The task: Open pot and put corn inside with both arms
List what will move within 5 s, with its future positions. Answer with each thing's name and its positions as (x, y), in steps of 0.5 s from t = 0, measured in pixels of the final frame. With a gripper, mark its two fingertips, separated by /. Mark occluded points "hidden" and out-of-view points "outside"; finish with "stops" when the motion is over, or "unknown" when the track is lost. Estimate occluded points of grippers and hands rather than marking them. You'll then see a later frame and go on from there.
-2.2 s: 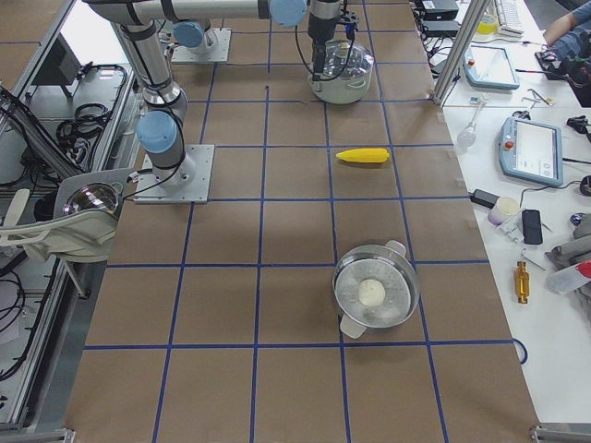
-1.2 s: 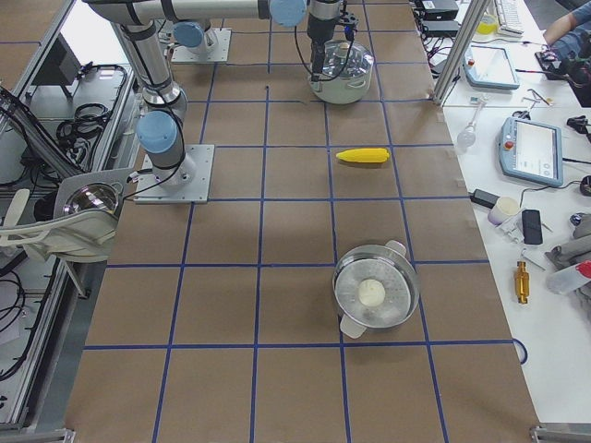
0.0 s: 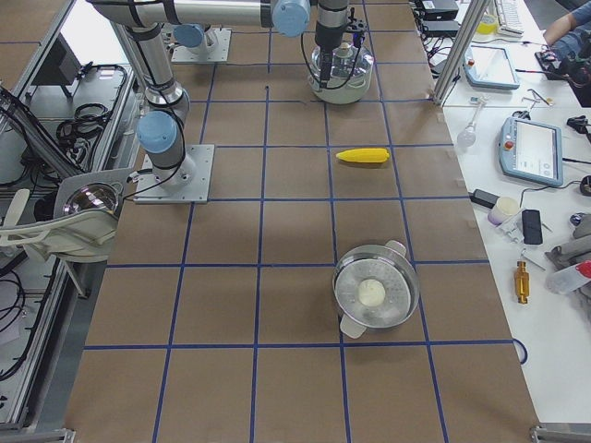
robot's left gripper: outside outside outside outside outside outside outside outside outside/(346, 9) (348, 31)/(352, 43) (348, 39)/(351, 51)
robot's right gripper: (323, 68)/(323, 87) (326, 72)/(324, 91) (323, 68)/(321, 86) (319, 66)/(318, 84) (318, 66)/(317, 85) (318, 67)/(317, 85) (318, 68)/(317, 86) (322, 71)/(321, 89) (346, 87)/(346, 106) (360, 114)/(360, 132) (361, 137)/(362, 155)

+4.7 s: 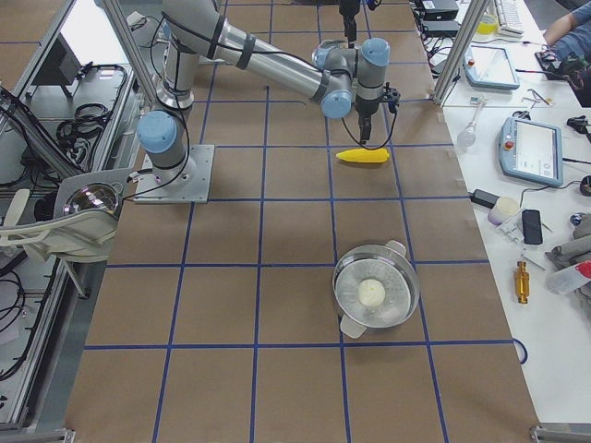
yellow corn cob: (363, 156) (363, 156) (363, 156) (364, 155) (367, 147) (373, 128) (366, 84) (357, 59) (350, 51) (346, 58) (344, 72)
glass pot lid: (342, 58) (342, 58) (342, 58) (342, 58) (343, 51) (345, 32) hidden hidden (330, 27) (329, 29) (329, 32)
robot's left gripper: (348, 36)/(352, 47) (348, 40)/(351, 52) (347, 42)/(350, 53) (347, 46)/(349, 53) (348, 45)/(349, 51) (349, 24)/(351, 31) outside (342, 0)/(344, 6) (336, 15)/(337, 20) (335, 17)/(335, 22) (335, 17)/(336, 25)
robot's right gripper: (361, 125)/(362, 143) (359, 141)/(361, 159) (357, 147)/(359, 165) (360, 153)/(361, 163) (366, 149)/(367, 157) (373, 132)/(373, 140) (365, 82)/(364, 88) (355, 51)/(354, 57) (347, 49)/(347, 54) (344, 51)/(345, 58) (345, 44)/(347, 57)

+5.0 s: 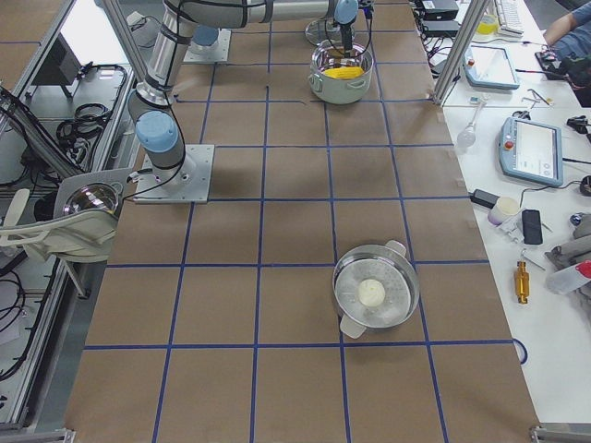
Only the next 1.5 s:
robot's left gripper: (335, 17)/(336, 25) (340, 4)/(341, 15) outside outside
robot's right gripper: (345, 44)/(347, 57) (343, 41)/(345, 55) (335, 52)/(334, 68) (317, 61)/(316, 78)

